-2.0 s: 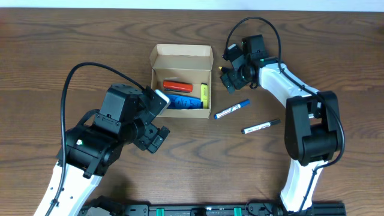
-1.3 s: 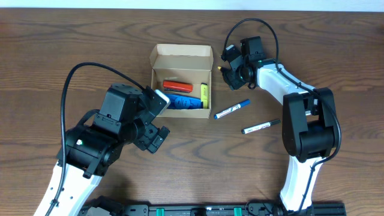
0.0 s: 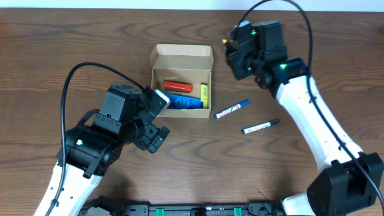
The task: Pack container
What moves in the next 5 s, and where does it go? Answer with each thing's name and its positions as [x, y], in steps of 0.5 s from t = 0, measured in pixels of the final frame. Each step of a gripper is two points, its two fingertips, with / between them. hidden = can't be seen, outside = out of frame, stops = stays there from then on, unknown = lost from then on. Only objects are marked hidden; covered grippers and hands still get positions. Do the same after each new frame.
black correction tape dispenser with yellow tip: [236, 52] [188, 77] [178, 90] [176, 95] [176, 98] stops
robot's right gripper: [227, 60]/[239, 55] [187, 83]/[196, 74] [179, 98]/[184, 87] [176, 98]/[180, 87] [173, 96]/[181, 78] [195, 83]/[216, 73] [230, 96]/[255, 97] [242, 114]/[269, 122] [246, 124]/[268, 136] [251, 128]/[267, 140] [250, 122]/[264, 134]

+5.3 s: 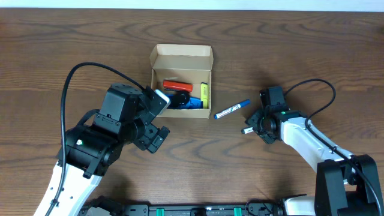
white marker with black cap: [260, 127] [258, 122] [254, 119] [252, 121] [243, 86] [220, 75] [198, 76] [182, 84] [179, 91] [178, 93] [178, 94]
robot's right gripper: [251, 122]/[263, 133] [253, 121]/[258, 127] [251, 123]/[252, 124] [249, 125]/[250, 127] [241, 90]/[242, 90] [219, 79]/[221, 79] [197, 81]/[198, 80] [186, 87]/[186, 86] [185, 92]/[185, 91] [183, 96]/[185, 85] [191, 61]/[200, 49]

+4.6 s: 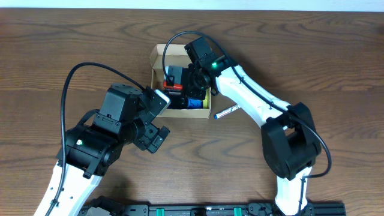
white marker with blue cap: [232, 109] [232, 109] [232, 109] [232, 109] [232, 109] [232, 109] [232, 109] [232, 110] [236, 115] [237, 92] [212, 79]
robot's right gripper: [183, 95]/[185, 83] [199, 55]/[211, 45] [233, 67]/[245, 70] [235, 99]/[244, 108] [233, 99]/[241, 109] [230, 101]/[239, 114] [229, 102]/[235, 112] [232, 110]/[235, 114] [237, 116]/[238, 117] [242, 95]/[243, 96] [213, 63]/[215, 64]

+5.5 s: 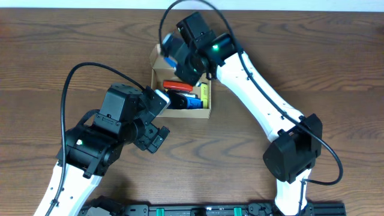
white marker with blue cap: [182, 70] [179, 80] [179, 83] stops
robot's left gripper: [145, 103]/[169, 126] [145, 103]/[169, 126] [145, 103]/[169, 126] [145, 103]/[169, 126] [145, 103]/[170, 125] [146, 97]/[171, 120] [127, 80]/[154, 95] [117, 65]/[139, 68] [125, 56]/[142, 52] [139, 61]/[139, 61] [156, 63]/[156, 63]
robot's right gripper: [181, 72]/[182, 71] [181, 88]/[181, 87] [179, 95]/[179, 83] [178, 75]/[183, 64] [220, 72]/[220, 72] [241, 86]/[241, 86] [236, 91]/[236, 91] [231, 76]/[231, 76] [219, 72]/[219, 72] [215, 68]/[215, 68] [215, 66]/[215, 66]

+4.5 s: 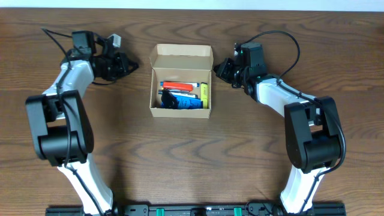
cardboard box with hinged lid: [181, 81] [181, 81] [181, 80] [180, 71] [179, 89] [178, 94] stops
robot's left gripper: [139, 61]/[139, 61] [156, 63]/[156, 63] [158, 60]/[158, 60] [159, 57]/[160, 57] [154, 42]/[154, 42] [152, 66]/[152, 66] [155, 78]/[155, 78] [157, 101]/[158, 101] [155, 103]/[155, 103] [142, 142]/[143, 142] [138, 151]/[159, 168]
robot's right gripper: [215, 68]/[215, 68] [215, 66]/[215, 66] [212, 64]/[212, 64] [206, 54]/[206, 54] [198, 50]/[198, 50] [195, 60]/[195, 60] [197, 82]/[197, 82] [203, 102]/[203, 102] [203, 102]/[203, 102] [234, 142]/[234, 142] [234, 181]/[249, 160]

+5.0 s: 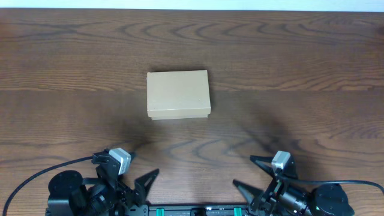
robot's left gripper: [138, 151]/[159, 168] [136, 150]/[161, 169] [121, 134]/[150, 150] [119, 119]/[148, 131] stops
robot's right gripper: [234, 181]/[249, 160] [232, 187]/[251, 165] [234, 193]/[252, 174] [234, 194]/[253, 175] [234, 194]/[253, 175] [235, 195]/[254, 177] [230, 154]/[255, 135] [231, 148]/[257, 131] stops

